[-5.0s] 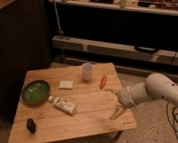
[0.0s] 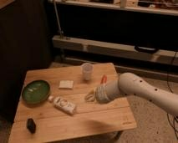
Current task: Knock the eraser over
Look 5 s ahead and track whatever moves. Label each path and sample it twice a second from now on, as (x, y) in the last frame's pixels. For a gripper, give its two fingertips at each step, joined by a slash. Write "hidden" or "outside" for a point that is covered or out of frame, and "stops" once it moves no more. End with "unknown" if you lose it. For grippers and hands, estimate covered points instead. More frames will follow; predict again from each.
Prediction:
robot's right gripper: (86, 101)/(85, 99) (84, 101)/(84, 99) (82, 102)/(82, 99) (80, 101)/(80, 99) (78, 101)/(77, 99) (76, 102)/(75, 100) (73, 102)/(73, 100) (72, 103)/(71, 100) (70, 103)/(69, 101) (68, 103)/(68, 101) (66, 104)/(66, 101)

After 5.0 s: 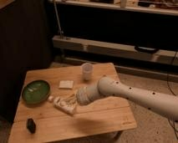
robot's right gripper: (66, 104)/(66, 101) (65, 103)/(65, 101) (65, 103)/(64, 101) (64, 103)/(63, 101) (63, 104)/(63, 101) (63, 104)/(62, 102) (62, 104)/(62, 102) (62, 105)/(61, 103) stops

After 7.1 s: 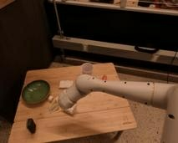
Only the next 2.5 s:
robot's right gripper: (50, 113)/(49, 111) (48, 118)/(47, 116) (44, 122)/(43, 120) (41, 123)/(40, 121) (39, 125)/(38, 124) (37, 129)/(36, 127)

